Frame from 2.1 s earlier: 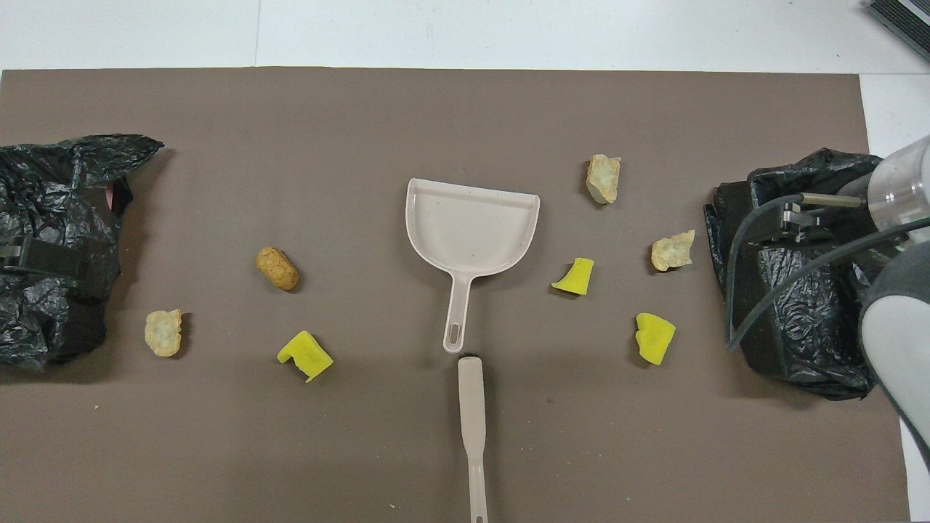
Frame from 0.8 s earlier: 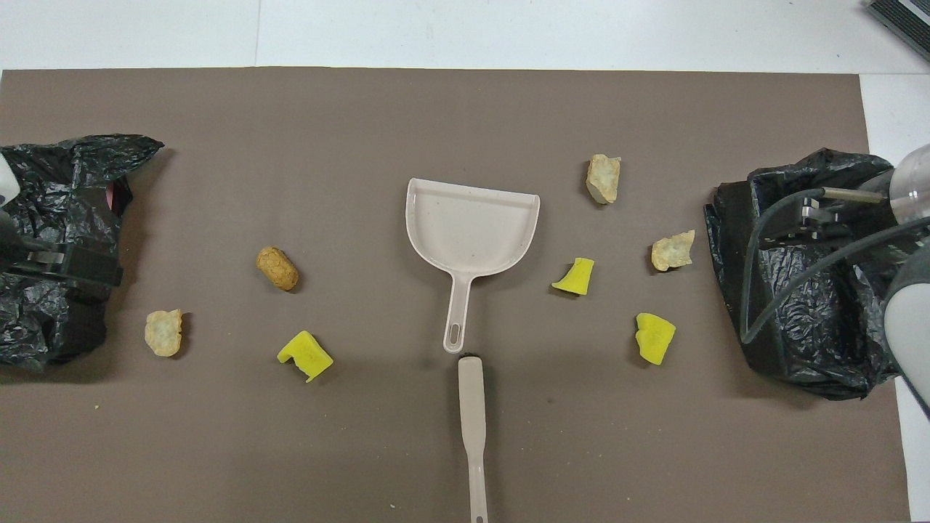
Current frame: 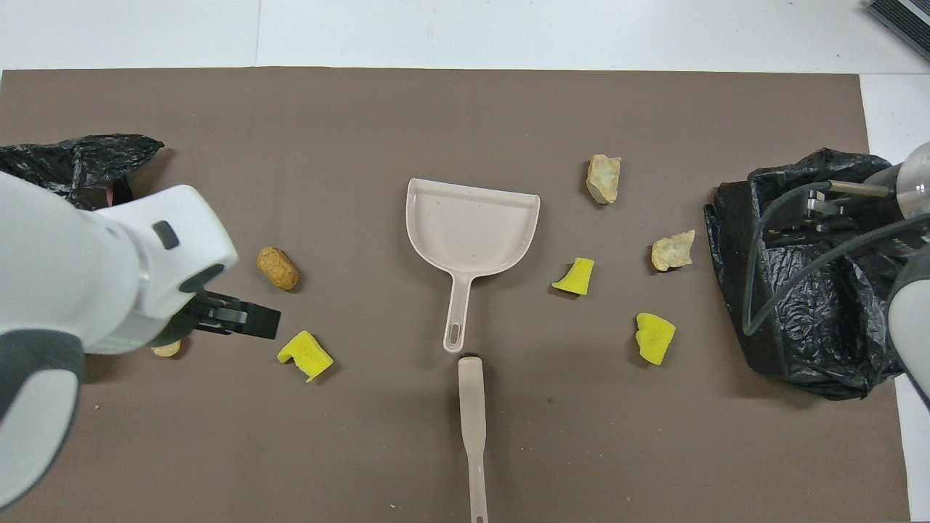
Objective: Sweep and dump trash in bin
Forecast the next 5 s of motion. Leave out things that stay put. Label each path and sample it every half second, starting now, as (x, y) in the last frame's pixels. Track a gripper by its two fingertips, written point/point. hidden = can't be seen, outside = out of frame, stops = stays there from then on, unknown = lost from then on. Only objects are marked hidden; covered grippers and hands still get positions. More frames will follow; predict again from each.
beige dustpan: (469, 244) (469, 244) (469, 244) (469, 244) (469, 244) (469, 244) (468, 240) (469, 209) (478, 202) (484, 243) (486, 264)
beige hand brush: (472, 436) (472, 436) (472, 436) (472, 436) (472, 436) (473, 435) (475, 431) (430, 410) (363, 366) (278, 297) (194, 290)
robot's left gripper: (272, 327)/(192, 312) (395, 394)/(321, 379) (437, 423)/(375, 409) (490, 468)/(433, 456) (505, 481)/(449, 472) (496, 483)/(455, 475) (481, 475)/(466, 472) (441, 451)/(426, 451) (380, 397)/(363, 399) (283, 327)/(266, 327) (194, 323)/(177, 324)
robot's right gripper: (849, 244)/(767, 231) (746, 220)/(672, 211) (591, 216)/(527, 207) (517, 247)/(458, 241) (479, 275)/(424, 271) (481, 294)/(435, 289) (467, 290)/(449, 288) (486, 262)/(467, 263) (531, 247)/(515, 257) (547, 252)/(540, 271) (545, 247)/(546, 266)

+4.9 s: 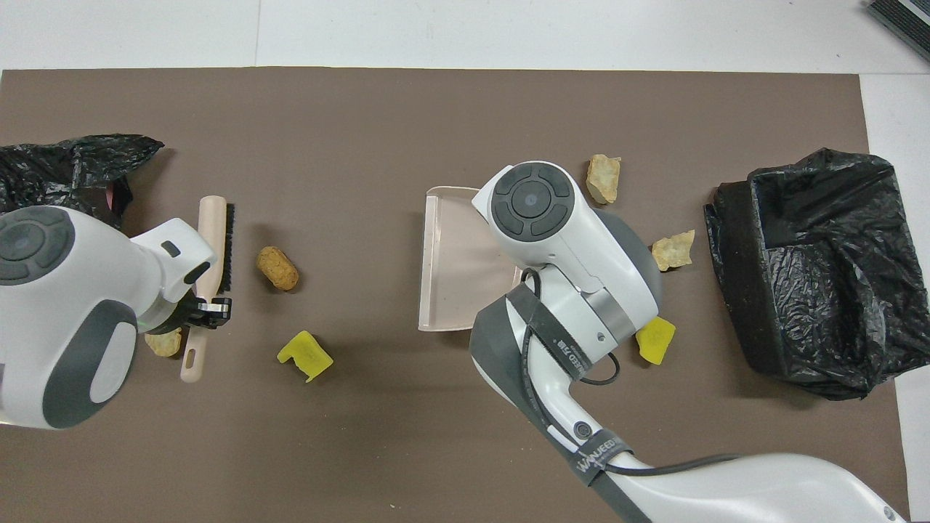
beige dustpan: (487, 261) (480, 278) (474, 282) (467, 283) stops
beige hand brush: (206, 283) (122, 330) (112, 373) (178, 362) (245, 339) (317, 339) (398, 352) (382, 353) (339, 405) (340, 440) (367, 390)
brown oval nugget: (278, 267) (278, 267) (278, 267) (278, 267) (291, 260) (325, 247) stops
bread piece with striped crust: (164, 333) (164, 333) (164, 333) (207, 316) (270, 291) (347, 296) (434, 318) stops
notched yellow sponge piece: (305, 354) (305, 354) (305, 354) (305, 354) (306, 354) (330, 364) hidden hidden (347, 365) (347, 363) (381, 331)
robot's left gripper: (208, 320)/(190, 321) (131, 362)/(112, 366) (122, 403)/(104, 408) (185, 392)/(168, 397) (257, 366)/(241, 369) (324, 370)/(309, 368) (406, 380)/(391, 379) (405, 377)/(390, 384) (371, 418)/(357, 429) (365, 456)/(351, 468) (396, 408)/(383, 418)
robot's right gripper: (547, 247)/(547, 267) (531, 257)/(534, 275) (523, 264)/(525, 282) (516, 269)/(518, 287) stops

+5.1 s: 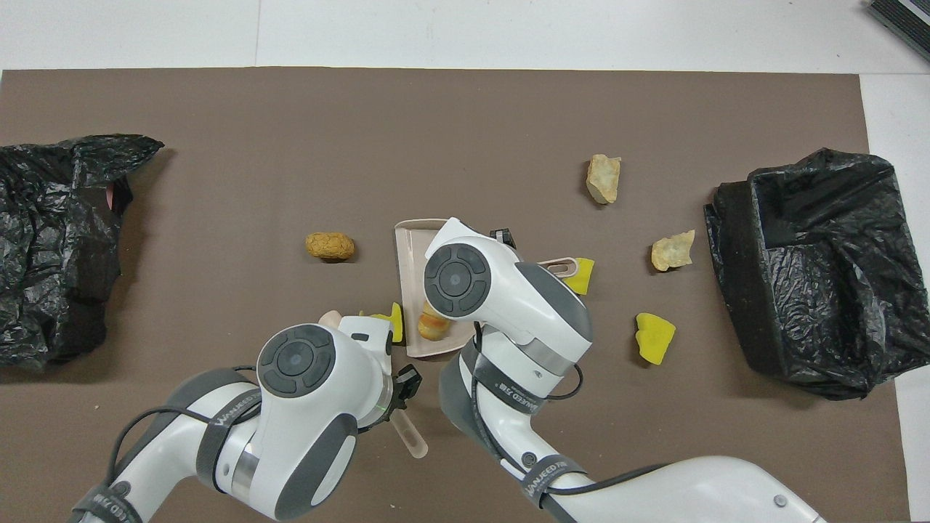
beige dustpan: (464, 282) (464, 282) (464, 280) (467, 277) (480, 262) (484, 245) (484, 245) (488, 228) (549, 202) (683, 212) (837, 235)
beige hand brush: (372, 381) (403, 344) (349, 314) (272, 271) (295, 270) (392, 304) (423, 293) (346, 288) (356, 344) (389, 423) (405, 434)
brown oval nugget: (330, 245) (330, 245) (330, 245) (330, 245) (342, 249) (422, 266) (458, 260) (454, 245) (517, 224) (655, 235) (817, 263)
bread piece with striped crust: (434, 318) (456, 323) (456, 323) (458, 319) (471, 301) (474, 282) (478, 280) (482, 263) (546, 241) (684, 256) (850, 278)
notched yellow sponge piece: (387, 325) (426, 308) (426, 304) (430, 299) (445, 277) (453, 257) (481, 234) (489, 216) (551, 190) (692, 199) (847, 219)
robot's left gripper: (401, 399)/(389, 409) (425, 370)/(410, 375) (368, 341)/(353, 346) (273, 300)/(256, 303) (300, 303)/(284, 301) (402, 340)/(387, 337) (431, 327)/(417, 329) (348, 317)/(334, 319) (367, 377)/(351, 378) (402, 463)/(385, 464) (423, 476)/(404, 478)
robot's right gripper: (513, 264)/(516, 282) (514, 265)/(516, 282) (513, 263)/(516, 281) (515, 262)/(517, 280) (533, 250)/(533, 268) (538, 235)/(537, 253) (537, 234)/(537, 251) (537, 217)/(537, 234) (611, 186)/(612, 204) (761, 195)/(763, 216) outside

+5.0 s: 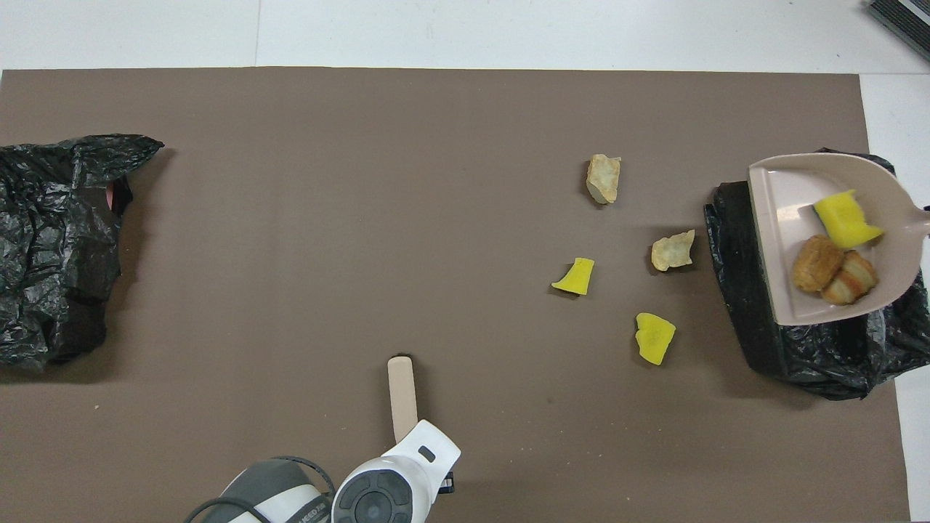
beige dustpan: (837, 235) (878, 253) (854, 254) (877, 253) (888, 254) (893, 245) (881, 230) (807, 206) (673, 168) (547, 151) (447, 188)
brown oval nugget: (817, 263) (860, 280) (821, 273) (790, 263) (786, 261) (786, 261) (786, 261) (786, 261) hidden (786, 261) (786, 261)
bread piece with striped crust: (850, 278) (897, 289) (850, 293) (812, 301) (806, 302) (806, 302) (806, 302) hidden (806, 302) stops
notched yellow sponge piece: (847, 219) (889, 234) (859, 238) (858, 252) (824, 236) (814, 226) (815, 228) (815, 228) hidden (815, 228) (815, 228)
robot's left gripper: (423, 476)/(404, 478) (430, 405)/(375, 419) (382, 312)/(328, 322) (249, 255)/(193, 253) (161, 230)/(99, 225) (90, 226)/(13, 228) (66, 268)/outside (75, 280)/outside (77, 283)/outside (84, 283)/(2, 284) (98, 273)/(19, 274)
robot's right gripper: outside outside outside outside outside outside outside (839, 208)/(824, 230) (664, 192)/(646, 207) (541, 216)/(521, 221) (450, 242)/(432, 243)

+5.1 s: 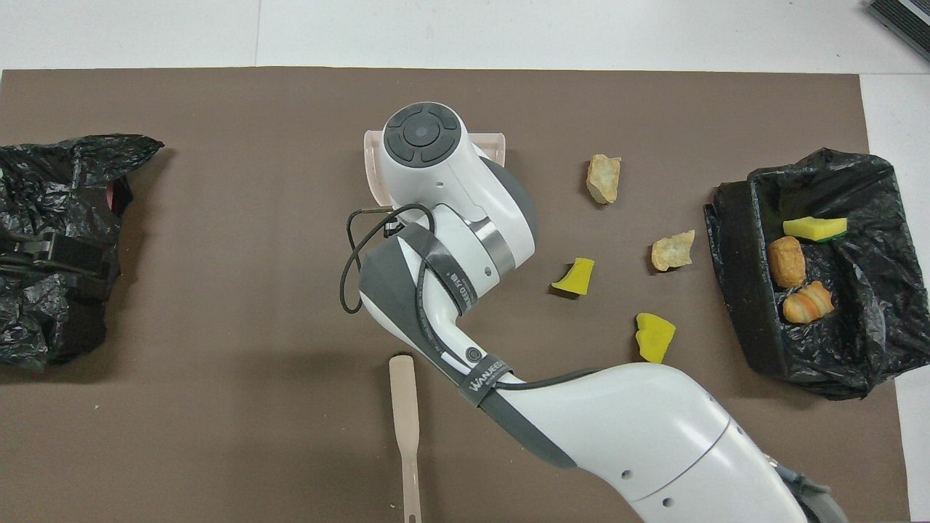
beige dustpan: (433, 195) (413, 211) (407, 215) (407, 215) (407, 215) (407, 215) (407, 215) (407, 215) (407, 215) (410, 213) (407, 203)
beige hand brush: (405, 434) (405, 434) (405, 434) (405, 434) (405, 434) (405, 434) (405, 434) (405, 434) (405, 434) (420, 431) (481, 421)
robot's left gripper: (100, 272)/(22, 273) (110, 264)/(32, 260) (111, 260)/(32, 256) (111, 259)/(32, 255) (151, 259)/(76, 250) (250, 257)/(182, 242) (369, 267)/(308, 254) (426, 275)/(372, 266) (438, 283)/(386, 278) (421, 277)/(395, 274) (401, 263)/(382, 260)
robot's right gripper: (444, 245)/(426, 245) (422, 255)/(404, 255) (428, 253)/(383, 254) (431, 253)/(375, 255) (435, 336)/(371, 339) (448, 441)/(388, 446) (445, 486)/(387, 494) (445, 492)/(393, 499) (436, 495)/(405, 499) (428, 495)/(413, 495) (464, 484)/(448, 480)

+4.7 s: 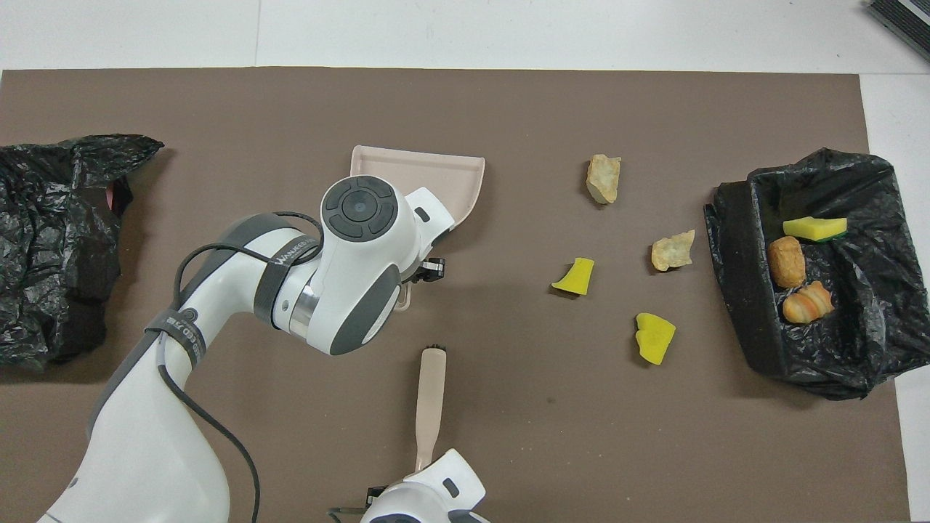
beige dustpan: (413, 211) (403, 198) (415, 222) (437, 261) (453, 286) (461, 289) (464, 289) (464, 288) (464, 282) stops
beige hand brush: (427, 429) (522, 415) (615, 411) (654, 410) (669, 404) (631, 368) (588, 328) (550, 344) (549, 331) (598, 301) (648, 296)
small flared yellow sponge piece: (575, 278) (575, 278) (575, 278) (575, 278) (575, 278) (565, 273) (546, 264) (493, 264) (459, 254) (459, 245) (459, 245)
chunky yellow sponge piece: (654, 337) (654, 337) (654, 337) (654, 337) (652, 336) (621, 308) (578, 269) (520, 282) (485, 281) (488, 272) (488, 272)
robot's left gripper: (414, 273)/(396, 271) (382, 260)/(365, 254) (342, 263)/(334, 247) (346, 275)/(345, 257) (379, 305)/(377, 287) (385, 312)/(381, 294) (386, 313)/(382, 295) (388, 310)/(384, 292) (389, 304)/(385, 286) stops
robot's right gripper: (429, 493)/(413, 492) (514, 481)/(498, 475) (611, 479)/(595, 470) (650, 478)/(635, 470) (656, 452)/(641, 445) (610, 399)/(595, 394) (578, 373)/(563, 369) (532, 417)/(516, 417) (544, 387)/(528, 390) (625, 354)/(608, 355) (681, 352)/(664, 347)

